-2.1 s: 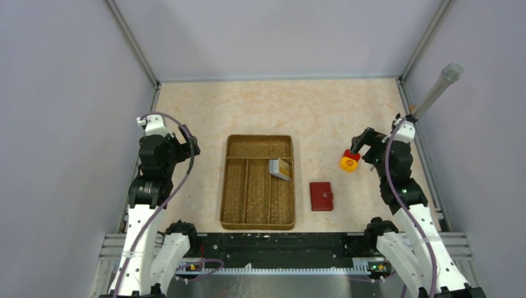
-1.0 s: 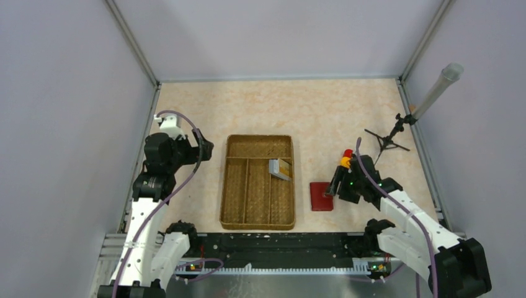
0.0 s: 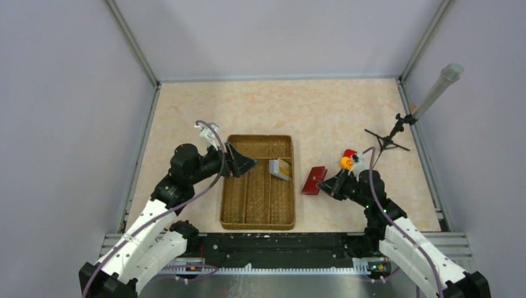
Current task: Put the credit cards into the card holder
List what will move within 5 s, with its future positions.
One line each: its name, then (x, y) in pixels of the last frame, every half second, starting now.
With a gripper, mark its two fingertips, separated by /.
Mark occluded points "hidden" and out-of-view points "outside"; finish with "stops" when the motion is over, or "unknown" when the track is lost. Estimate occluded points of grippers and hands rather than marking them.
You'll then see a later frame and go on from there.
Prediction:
red card holder: (314, 180) (305, 163) (289, 164) (285, 172) (281, 180) (277, 188) (274, 181) (275, 175) (277, 177) (278, 178) (276, 184)
robot's left gripper: (243, 159)/(257, 161) (267, 163)/(275, 167) (285, 165)/(289, 169) (283, 166)/(283, 166) (285, 185)/(286, 185) (281, 197)/(281, 197) (274, 180)/(274, 180) (268, 174)/(268, 174) (271, 175)/(272, 175) (267, 170)/(275, 174) (266, 175)/(278, 178)
robot's right gripper: (317, 184)/(317, 184) (312, 164)/(312, 164) (300, 169)/(300, 169) (297, 167)/(300, 157) (291, 180)/(293, 173) (284, 193)/(284, 188) (280, 203)/(279, 201) (278, 180)/(284, 168) (281, 172)/(288, 169) (285, 174)/(285, 174) (281, 178)/(281, 178)

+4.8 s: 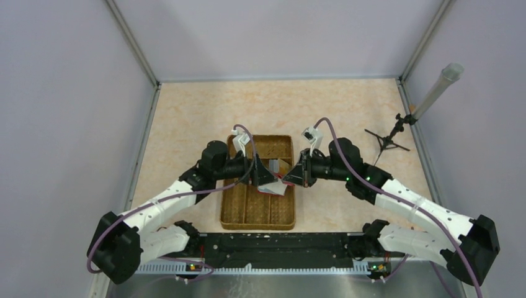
red card holder: (275, 184) (278, 184) (303, 168) (310, 176) (315, 178) (321, 179) (322, 179) (324, 178) (328, 177) stops
robot's left gripper: (266, 175)/(277, 178) (261, 174)/(274, 178) (254, 173)/(268, 178) (256, 174)/(270, 179) (256, 175)/(271, 179) (257, 171)/(272, 175) (256, 170)/(272, 175) (255, 170)/(271, 174) (254, 170)/(270, 174) (259, 160)/(274, 165) (260, 156)/(276, 160)
robot's right gripper: (282, 177)/(282, 177) (284, 175)/(284, 175) (310, 161)/(310, 161) (316, 167)/(316, 167) (330, 168)/(345, 172) (314, 163)/(335, 161) (313, 176)/(324, 174) (317, 184)/(335, 181) (326, 180)/(327, 180) (326, 176)/(337, 176) (325, 180)/(338, 180)

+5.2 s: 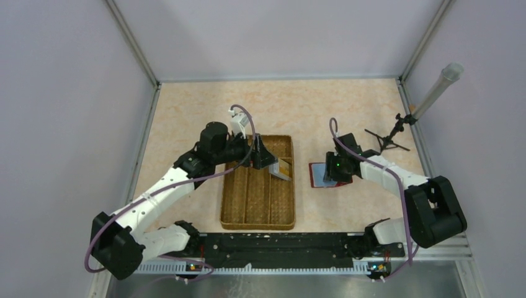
robot's left gripper: (261, 155)/(277, 159) (277, 151)/(293, 155) (314, 165)/(327, 169) (319, 173)/(329, 175) (321, 173)/(330, 175) (312, 162)/(325, 168) (257, 142)/(277, 145) (219, 141)/(242, 143) stops
robot's right gripper: (325, 179)/(334, 180) (319, 181)/(325, 183) (326, 174)/(335, 177) (340, 169)/(353, 173) (335, 161)/(341, 162) (328, 171)/(332, 172) (319, 164)/(334, 166) (278, 166)/(295, 165) (268, 170)/(287, 168) (265, 169)/(282, 166) (265, 168)/(279, 165)

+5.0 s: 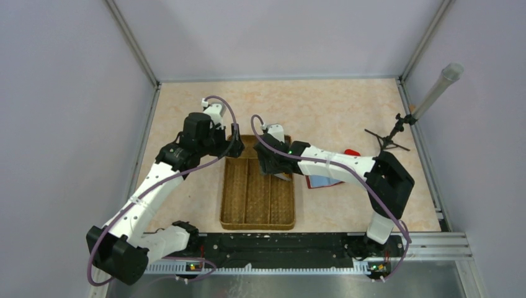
gold credit card with black stripe: hidden hidden hidden hidden hidden hidden (317, 153) (303, 163) (293, 170) (297, 165) (306, 155)
robot's left gripper: (221, 144)/(243, 147) (222, 145)/(244, 147) (223, 146)/(245, 148) (224, 146)/(246, 149) (224, 146)/(246, 149) (231, 147)/(251, 153) (253, 152)/(268, 161) (270, 150)/(282, 159) (287, 161)/(290, 165) (291, 164)/(291, 164) (288, 159)/(288, 159)
robot's right gripper: (264, 168)/(279, 165) (267, 169)/(279, 166) (265, 167)/(275, 165) (272, 164)/(273, 163) (277, 163)/(277, 163) (298, 145)/(298, 145) (339, 148)/(339, 148) (317, 150)/(317, 150) (298, 160)/(298, 160) (296, 160)/(297, 158) (293, 167)/(294, 164)

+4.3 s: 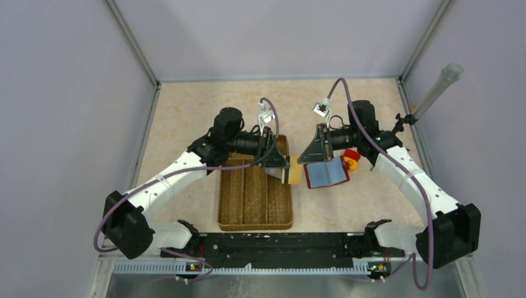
gold credit card with black stripe: (293, 170) (302, 160) (310, 150) (329, 157) (333, 164) (333, 166) (332, 168) stops
robot's left gripper: (289, 163)/(290, 165) (289, 165)/(289, 165) (288, 155)/(289, 156) (306, 158)/(318, 159) (312, 173)/(324, 173) (311, 174)/(323, 175) (307, 177)/(318, 178) (305, 177)/(317, 178) (307, 176)/(318, 177) (309, 173)/(320, 175) (310, 172)/(321, 173)
robot's right gripper: (297, 160)/(297, 160) (296, 163)/(298, 157) (292, 163)/(292, 163) (329, 161)/(329, 161) (334, 168)/(334, 168) (331, 170)/(331, 170) (332, 170)/(332, 170) (330, 172)/(330, 172) (333, 171)/(333, 171) stops

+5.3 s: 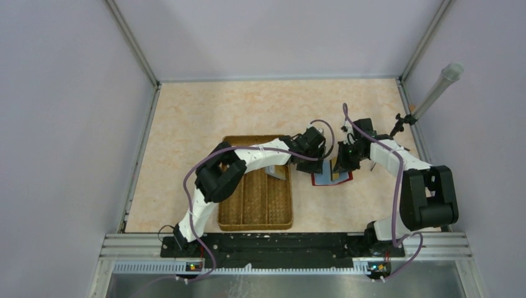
robot's left gripper: (310, 171)/(320, 173) (310, 170)/(320, 172) (310, 169)/(320, 171) (310, 169)/(320, 170) (307, 165)/(317, 167) (305, 165)/(317, 167) (307, 167)/(313, 168) stops

